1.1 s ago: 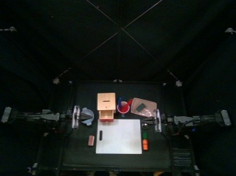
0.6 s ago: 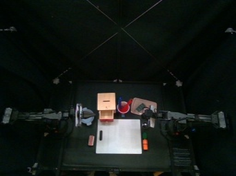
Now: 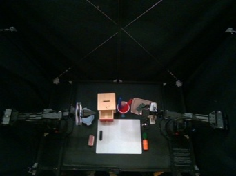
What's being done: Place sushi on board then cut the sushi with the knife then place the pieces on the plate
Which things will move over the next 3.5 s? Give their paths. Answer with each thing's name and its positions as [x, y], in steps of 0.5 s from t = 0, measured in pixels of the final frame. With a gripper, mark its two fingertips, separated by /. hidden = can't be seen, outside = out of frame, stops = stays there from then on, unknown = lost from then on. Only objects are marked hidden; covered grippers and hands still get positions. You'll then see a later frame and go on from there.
dark green toy sushi roll: [140, 107] [140, 107] [140, 107] [140, 107] [140, 110] [139, 114] [133, 124] [127, 133]
robot's left gripper: [93, 114]/[93, 114] [93, 110]/[93, 110] [93, 109]/[93, 109] [93, 109]/[93, 109] [93, 109]/[93, 109] [93, 108]/[93, 108] stops
robot's right gripper: [145, 117]/[145, 108] [147, 113]/[144, 105] [145, 114]/[141, 106] [145, 113]/[141, 106] [145, 112]/[142, 107] [145, 117]/[143, 110] [137, 130]/[137, 123] [128, 137]/[132, 132]

